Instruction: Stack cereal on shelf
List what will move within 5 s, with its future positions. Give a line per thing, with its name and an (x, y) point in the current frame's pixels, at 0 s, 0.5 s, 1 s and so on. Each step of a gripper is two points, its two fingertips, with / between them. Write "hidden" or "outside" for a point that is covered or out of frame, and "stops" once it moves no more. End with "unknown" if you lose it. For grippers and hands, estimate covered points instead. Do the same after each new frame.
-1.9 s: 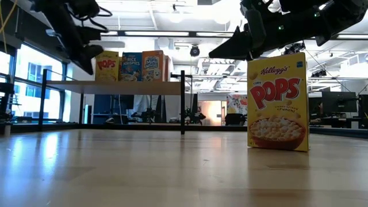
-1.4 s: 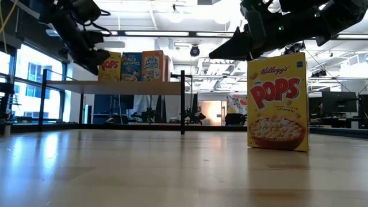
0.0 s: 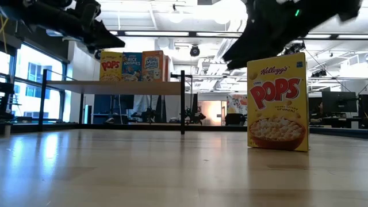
yellow Corn Pops box: (278, 103) (278, 103) (278, 103) (276, 102) (229, 93) (152, 78) (118, 81) (112, 97) (108, 106) stops
robot's left gripper: (123, 39)/(123, 39) (123, 46)/(123, 46) (123, 46)/(123, 46) (123, 46)/(123, 46) (123, 46)/(123, 46) (123, 46)/(123, 46) (121, 51)/(121, 51) (121, 52)/(121, 52) (120, 55)/(120, 54) (120, 53)/(120, 53) (117, 53)/(114, 44)
robot's right gripper: (222, 60)/(225, 68) (274, 39)/(275, 59) (286, 77)/(290, 88) (282, 84)/(286, 89) (246, 52)/(250, 60) (147, 36)/(151, 42) (115, 80)/(118, 81) (115, 88)/(118, 89) (105, 82)/(112, 84) (142, 54)/(143, 55) (168, 43)/(169, 44)

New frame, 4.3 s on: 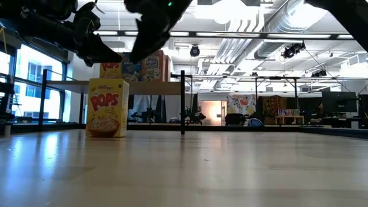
yellow Corn Pops box: (108, 108) (108, 108) (108, 108) (107, 107) (107, 106) (103, 93) (95, 59) (99, 55) (104, 57) (103, 60) (102, 62)
robot's left gripper: (120, 54)/(120, 54) (120, 51)/(119, 46) (111, 62)/(106, 51) (116, 79)/(109, 75) (110, 83)/(103, 79) (106, 69)/(98, 66) (96, 35)/(91, 34) (98, 36)/(94, 35) (102, 36)/(99, 35) (104, 41)/(101, 41) (104, 41)/(101, 41)
robot's right gripper: (127, 60)/(130, 62) (155, 54)/(155, 55) (187, 40)/(187, 40) stops

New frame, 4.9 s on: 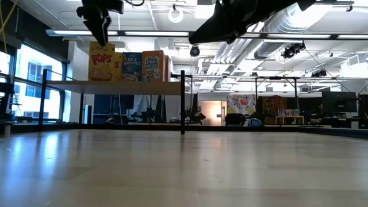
robot's left gripper: (104, 41)/(101, 41) (103, 36)/(100, 38) (78, 38)/(78, 39) (87, 51)/(87, 51) (93, 52)/(93, 52) (91, 31)/(91, 31) (105, 16)/(105, 16) (123, 23)/(123, 23) (130, 30)/(130, 30) (134, 36)/(134, 36) (133, 41)/(133, 41)
robot's right gripper: (189, 40)/(189, 40) (189, 40)/(189, 40) (189, 40)/(189, 40) (189, 40)/(189, 40) (189, 40)/(189, 40) (189, 40)/(189, 40) (234, 41)/(234, 41) outside/(364, 28) outside outside outside

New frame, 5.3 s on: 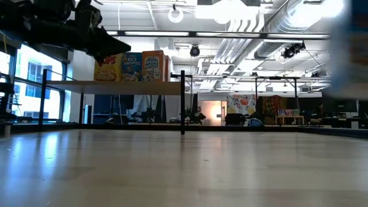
blue Rice Krispies box: (359, 45) (262, 66) (164, 87) (126, 103) (126, 108) (126, 108) (126, 108) (126, 108) (126, 107) (126, 99) (127, 82)
robot's left gripper: (130, 43)/(130, 43) (129, 41)/(129, 41) (129, 41)/(129, 41) (129, 43)/(129, 43) (128, 43)/(128, 43) (127, 48)/(127, 47) (121, 58)/(118, 47) (135, 74)/(130, 68) (133, 84)/(126, 82) (131, 72)/(124, 70) (129, 29)/(125, 27)
robot's right gripper: outside (204, 25)/(202, 32) (147, 75)/(147, 77) (136, 92)/(138, 93) (138, 58)/(139, 62) (169, 50)/(170, 51) (200, 51)/(200, 51) (205, 55)/(205, 55) stops

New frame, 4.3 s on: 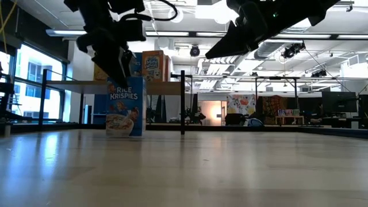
blue Rice Krispies box: (125, 106) (126, 89) (128, 72) (129, 55) (129, 59) (129, 63) stops
robot's left gripper: (131, 83)/(125, 82) (129, 38)/(123, 35) (126, 36)/(124, 36) (129, 37)/(127, 36) (129, 45)/(127, 44) (129, 44)/(126, 45) (127, 30)/(126, 29) (121, 54)/(121, 54) (123, 52)/(123, 52) (115, 52)/(115, 52) (102, 52)/(103, 52)

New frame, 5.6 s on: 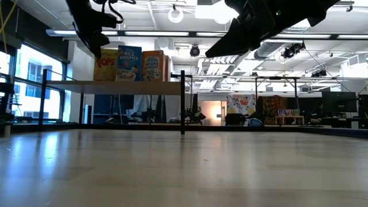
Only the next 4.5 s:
robot's left gripper: (97, 52)/(97, 53) (111, 36)/(111, 36) (126, 53)/(126, 53) (122, 56)/(122, 56) (126, 54)/(126, 54) (134, 62)/(134, 62) (132, 63)/(132, 63) (130, 47)/(130, 47) (54, 23)/(44, 10) outside
robot's right gripper: (206, 54)/(206, 54) (206, 54)/(206, 54) (206, 54)/(206, 54) (206, 54)/(206, 54) (206, 54)/(206, 54) (206, 54)/(206, 54) (206, 54)/(206, 55) (206, 55)/(206, 55) (195, 49)/(195, 50) (195, 49)/(195, 49)

